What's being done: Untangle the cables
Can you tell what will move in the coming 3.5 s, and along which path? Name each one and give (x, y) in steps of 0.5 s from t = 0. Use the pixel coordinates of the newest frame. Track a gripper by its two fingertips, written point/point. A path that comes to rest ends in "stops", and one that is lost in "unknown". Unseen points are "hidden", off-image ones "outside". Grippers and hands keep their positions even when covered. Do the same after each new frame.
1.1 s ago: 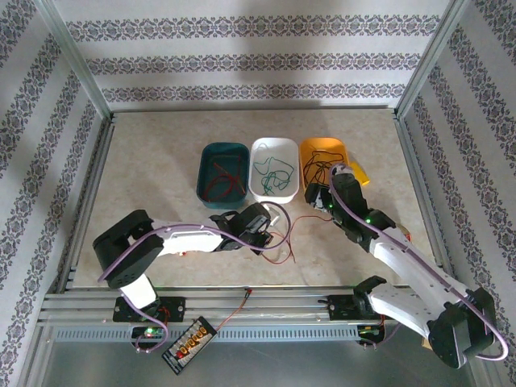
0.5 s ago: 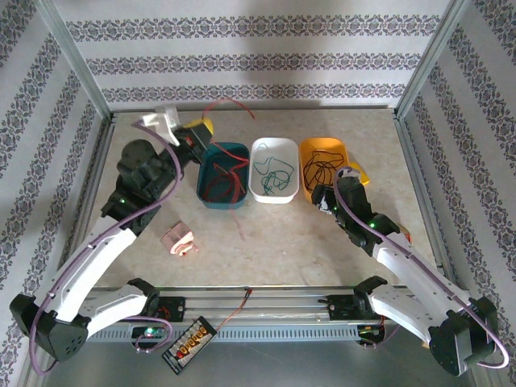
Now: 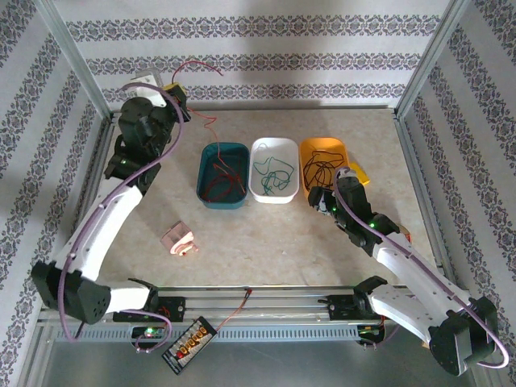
thin red cable: (210, 120) (222, 164) (226, 168) stops
robot's left gripper: (177, 86)/(177, 86) (204, 161)/(204, 161) (208, 177)/(215, 175) (180, 157)/(208, 149) (128, 204)/(157, 195) (129, 197)/(157, 190) (141, 185)/(169, 181) (148, 182)/(176, 180)
robot's right gripper: (314, 191)/(327, 195) (314, 192)/(328, 195) (313, 194)/(328, 197) (341, 195)/(359, 203) (358, 203)/(388, 213) (346, 179)/(374, 184) (338, 175)/(366, 178) (338, 175)/(366, 178)

